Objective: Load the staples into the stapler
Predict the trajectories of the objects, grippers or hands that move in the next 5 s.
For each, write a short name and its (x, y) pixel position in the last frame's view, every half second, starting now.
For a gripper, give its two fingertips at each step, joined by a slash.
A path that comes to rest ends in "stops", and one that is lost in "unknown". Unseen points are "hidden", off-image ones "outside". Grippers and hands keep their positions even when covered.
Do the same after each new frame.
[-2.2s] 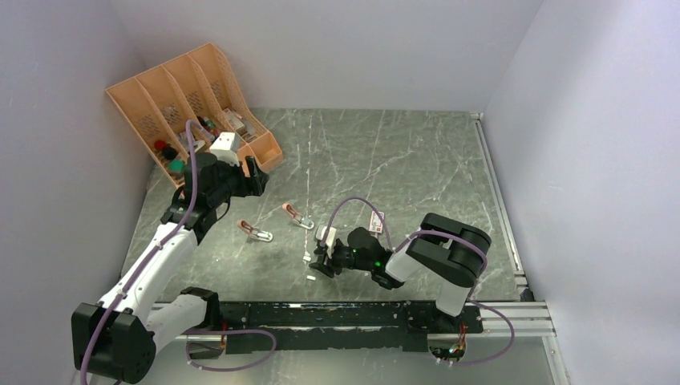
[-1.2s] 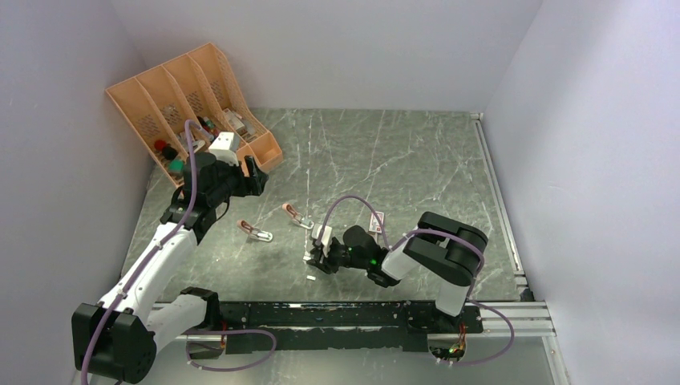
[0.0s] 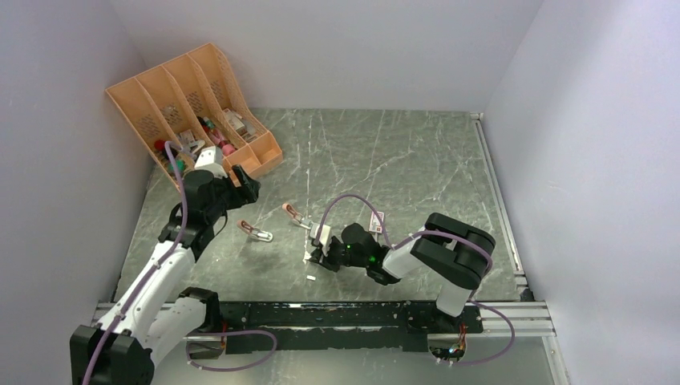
silver staple strip: (307, 256) (299, 251) (278, 233) (265, 229) (262, 233) (261, 233) (261, 232) stops
robot's left gripper: (235, 187)/(258, 183) (228, 207)/(251, 196) (228, 210)/(252, 199) stops
robot's right gripper: (309, 259)/(310, 255) (302, 254)/(303, 250) (279, 234)/(280, 231) (266, 230)/(267, 227) (263, 235)/(264, 233) (264, 235)/(265, 232) (263, 234)/(264, 231) (263, 232)/(264, 229) (265, 231)/(266, 228) (264, 233)/(266, 230) (260, 228)/(261, 226)

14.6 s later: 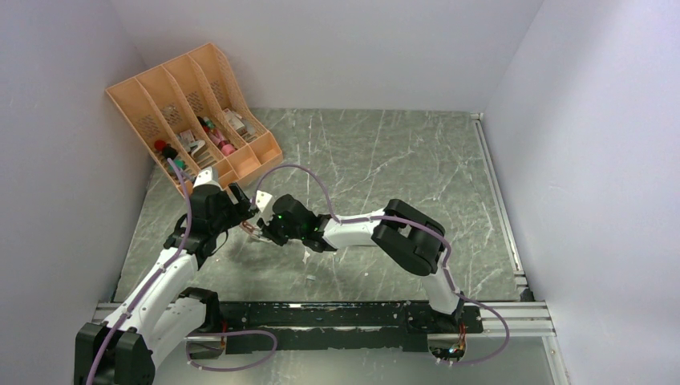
pink and white stapler: (255, 232) (255, 232) (255, 232) (257, 233) (258, 236) (264, 244) stops
silver staple strip: (257, 231) (257, 231) (257, 231) (259, 233) (261, 238) (267, 245) stops
robot's right gripper: (264, 234)/(265, 231) (264, 234)/(265, 231) (265, 232)/(266, 229) (266, 232)/(267, 230) (267, 241)/(268, 238) (275, 247)/(275, 243) (277, 247)/(277, 244) (272, 242)/(273, 239) (273, 248)/(275, 245) stops

